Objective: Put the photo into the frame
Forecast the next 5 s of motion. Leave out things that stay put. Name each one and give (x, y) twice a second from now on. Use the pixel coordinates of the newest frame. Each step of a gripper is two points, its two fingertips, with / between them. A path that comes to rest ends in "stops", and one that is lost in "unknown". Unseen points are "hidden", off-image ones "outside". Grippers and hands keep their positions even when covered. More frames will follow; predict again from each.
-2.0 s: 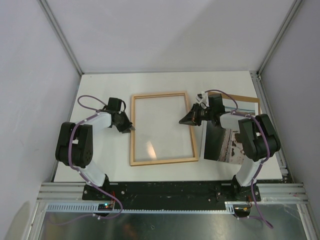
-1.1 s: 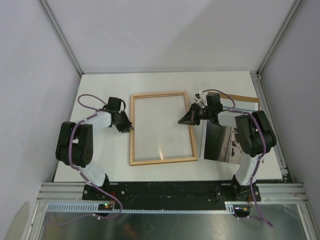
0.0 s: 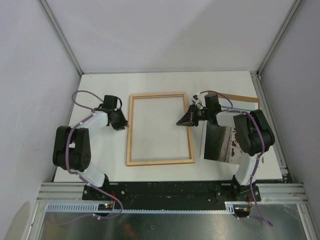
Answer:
robot's right gripper: (177, 124)/(177, 124) (177, 124)/(177, 124) (176, 121)/(176, 121) (177, 113)/(177, 113) (174, 114)/(174, 114) stops

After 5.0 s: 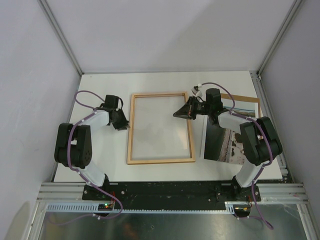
robot's right gripper: (173, 115)/(173, 115) (173, 116)/(173, 116) (173, 115)/(173, 115) (173, 115)/(173, 115) (173, 115)/(173, 115) (173, 116)/(173, 116) (174, 118)/(174, 118) (176, 121)/(176, 121) (176, 122)/(176, 122) (176, 122)/(176, 122) (176, 122)/(179, 124)

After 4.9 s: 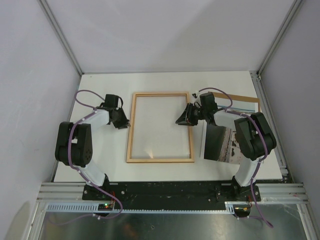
wooden picture frame: (161, 126) (161, 126) (161, 126) (161, 126) (160, 126) (152, 124) (144, 123) (138, 119) stops
clear transparent pane: (161, 126) (161, 126) (161, 126) (161, 126) (160, 126) (152, 124) (144, 123) (138, 119) stops
robot's left gripper: (128, 127)/(130, 126) (128, 127)/(130, 126) (128, 127)/(130, 126) (127, 127)/(130, 126) (125, 127)/(130, 124) (125, 122)/(130, 119) (131, 120)/(136, 118) (135, 121)/(140, 119) (141, 121)/(147, 119) (177, 121)/(184, 122) (196, 139)/(204, 140)
robot's right gripper: (176, 122)/(178, 123) (176, 123)/(182, 125) (182, 121)/(189, 125) (191, 120)/(198, 123) (189, 125)/(194, 126) (182, 128)/(187, 129) (169, 125)/(175, 126) (163, 115)/(169, 117) (165, 110)/(173, 112) (213, 102)/(223, 108) (227, 124)/(238, 132)

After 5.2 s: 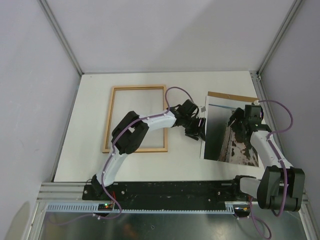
coastal photo print: (231, 130) (231, 130) (232, 130) (226, 131) (219, 133) (216, 134) (216, 134) (216, 133) (216, 131) (215, 129) (213, 128)
brown backing board: (234, 126) (234, 126) (234, 126) (234, 126) (234, 126) (234, 126) (234, 126) (234, 125) (233, 122) (232, 120) (231, 119)
robot's left gripper: (199, 140)/(206, 140) (202, 140)/(208, 141) (204, 141)/(208, 141) (204, 140)/(204, 140) (186, 135)/(186, 135) (180, 132)/(183, 131) (185, 122)/(194, 122) (190, 119)/(197, 119) (192, 119)/(198, 119) (192, 122)/(196, 121) (193, 123)/(193, 123)
robot's right gripper: (226, 124)/(236, 132) (224, 123)/(234, 130) (223, 123)/(233, 130) (222, 123)/(232, 131) (210, 127)/(222, 133) (216, 126)/(228, 133) (230, 133)/(241, 143) (236, 134)/(245, 146) (235, 131)/(243, 143) (234, 130)/(242, 141) (232, 130)/(240, 141)

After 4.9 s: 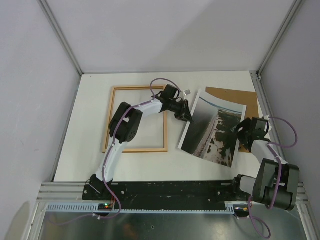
coastal photo print: (214, 128) (204, 119) (183, 106) (174, 104) (173, 103) (171, 103) (168, 102) (165, 93) (163, 86) (158, 87) (158, 114)
robot's left gripper: (194, 122)/(194, 122) (190, 115)/(190, 115) (174, 107)/(174, 107) (171, 104)/(171, 104) (171, 105)/(171, 105) (171, 105)/(171, 105) (169, 105)/(173, 102) (148, 73)/(159, 64) (94, 86)/(100, 76) (92, 110)/(96, 105) (96, 120)/(98, 117)
robot's right gripper: (232, 130)/(241, 141) (227, 123)/(239, 131) (176, 116)/(192, 115) (160, 127)/(175, 121) (169, 127)/(179, 121) (172, 123)/(180, 118) (178, 119)/(178, 119) (191, 103)/(191, 103) (174, 83)/(174, 83) (173, 91)/(173, 91) (174, 115)/(174, 115)

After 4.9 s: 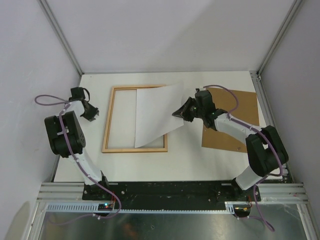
wooden picture frame: (138, 118) (141, 118) (151, 118) (156, 119) (156, 119) (156, 119) (157, 118) (155, 117) (150, 116) (148, 115) (146, 115)
clear transparent pane: (138, 118) (141, 118) (151, 118) (155, 119) hidden hidden hidden hidden hidden hidden hidden
coastal photo print: (158, 114) (159, 116) (159, 117) (156, 118) (156, 118) (156, 118) (156, 119) (155, 117) (150, 116) (148, 115) (146, 115)
robot's left gripper: (95, 118)/(97, 115) (107, 119)/(108, 118) (122, 121)/(122, 121) (124, 122)/(125, 122) (125, 122)/(125, 122) (125, 122)/(125, 122) (125, 118)/(126, 118) (124, 112)/(125, 112) (117, 113)/(117, 112) (111, 125)/(112, 125) (105, 126)/(108, 124)
robot's right gripper: (173, 114)/(173, 114) (177, 121)/(177, 121) (179, 124)/(179, 124) (176, 127)/(176, 127) (175, 128)/(175, 128) (177, 124)/(185, 127) (184, 125)/(196, 127) (174, 133)/(186, 134) (165, 135)/(177, 136) (162, 130)/(173, 131) (166, 130)/(177, 130)

